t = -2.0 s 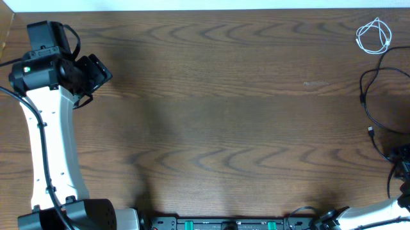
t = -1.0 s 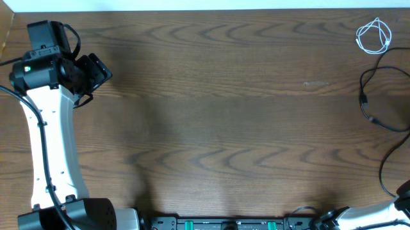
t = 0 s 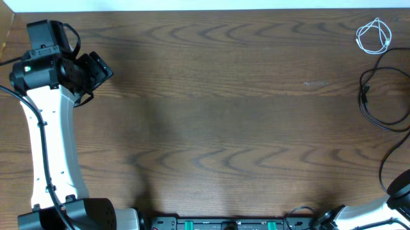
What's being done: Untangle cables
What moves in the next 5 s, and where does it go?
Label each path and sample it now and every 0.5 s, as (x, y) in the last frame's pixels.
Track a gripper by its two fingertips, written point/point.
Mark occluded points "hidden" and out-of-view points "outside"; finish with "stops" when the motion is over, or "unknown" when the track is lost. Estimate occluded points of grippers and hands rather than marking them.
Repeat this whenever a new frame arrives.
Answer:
black USB cable: (385, 107) (385, 107) (385, 107) (383, 102) (382, 88) (382, 96) (382, 100) stops
robot's right gripper: outside (388, 125)/(406, 148) (381, 143)/(392, 155) (386, 146)/(386, 146) outside outside (399, 51)/outside (325, 58)/(362, 63) (330, 77)/(373, 80) (324, 102)/(365, 106) (315, 97)/(353, 96)

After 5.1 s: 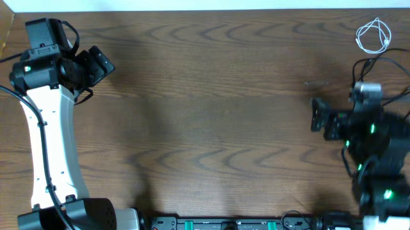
robot's left gripper: (79, 87)/(107, 65) (79, 87)/(107, 65) (79, 87)/(107, 65) (79, 87)/(107, 65) (79, 87)/(107, 65) (70, 79)/(100, 57) (91, 88)/(125, 78) (104, 119)/(138, 116) (107, 125)/(142, 123) (110, 131)/(144, 129) (109, 131)/(143, 129)
robot's right gripper: (314, 101)/(353, 100) (306, 124)/(342, 122) (302, 129)/(337, 127) stops

